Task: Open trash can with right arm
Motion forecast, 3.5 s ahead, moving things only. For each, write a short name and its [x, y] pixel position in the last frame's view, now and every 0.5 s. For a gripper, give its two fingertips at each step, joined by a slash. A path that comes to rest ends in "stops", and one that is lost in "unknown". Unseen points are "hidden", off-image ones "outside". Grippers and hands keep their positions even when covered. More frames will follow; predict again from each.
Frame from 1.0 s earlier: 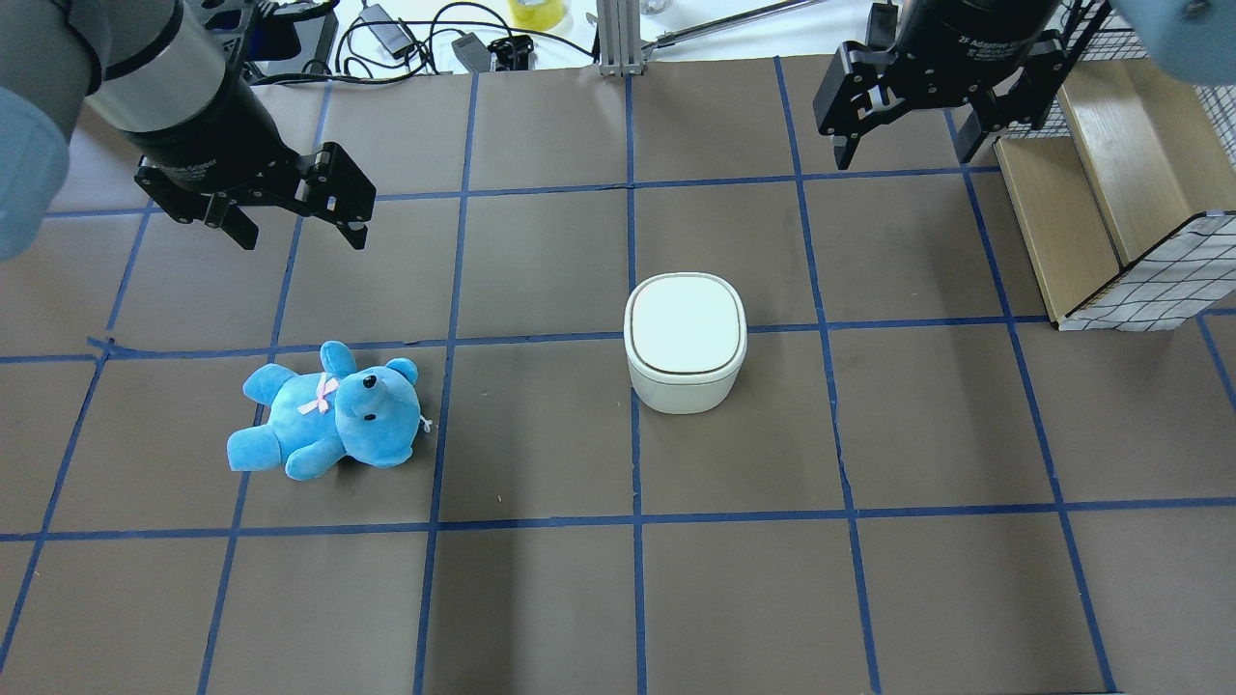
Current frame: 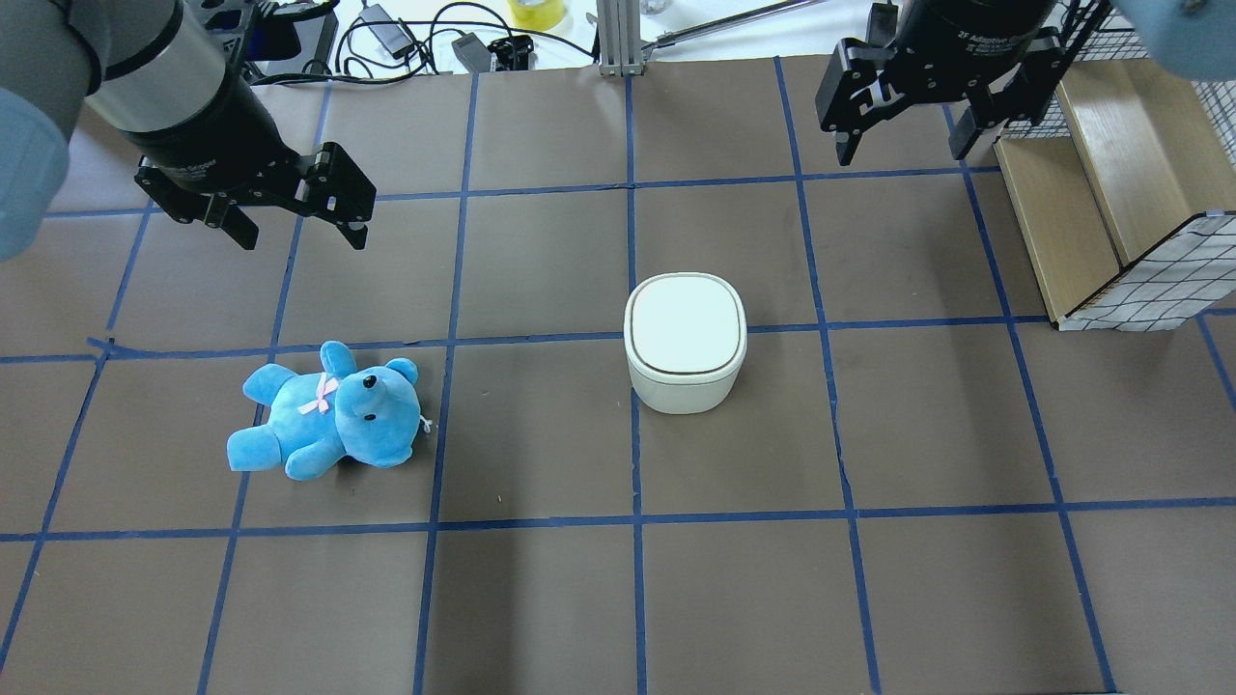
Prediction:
robot's right gripper: [846, 155]/[954, 150] [789, 192]/[840, 193] [716, 271]/[716, 271] [727, 320]/[727, 320] [728, 334]/[728, 334] [727, 315]/[728, 315] [721, 234]/[791, 236] [834, 151]/[947, 153]

